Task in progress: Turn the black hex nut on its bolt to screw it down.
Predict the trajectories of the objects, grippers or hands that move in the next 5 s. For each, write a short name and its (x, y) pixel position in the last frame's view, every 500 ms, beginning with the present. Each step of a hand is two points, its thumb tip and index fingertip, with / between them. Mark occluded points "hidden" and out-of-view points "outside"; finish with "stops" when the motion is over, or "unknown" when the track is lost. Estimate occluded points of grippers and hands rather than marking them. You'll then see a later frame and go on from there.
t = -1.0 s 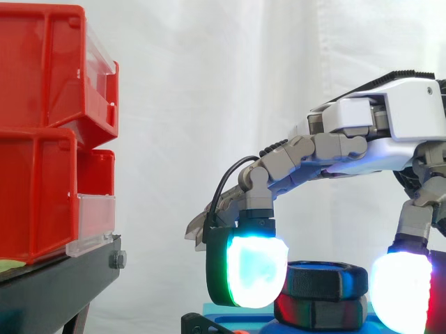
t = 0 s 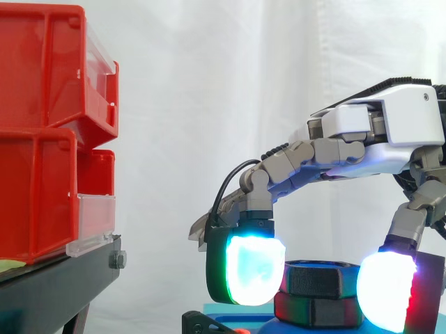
robot hand with glowing fingertips: (375, 312)/(262, 291) (378, 317)/(261, 295) (413, 305)/(259, 294) (400, 206)/(247, 223) (419, 216)/(330, 228) (438, 226)/(413, 233) (445, 237)/(445, 240) outside outside outside outside

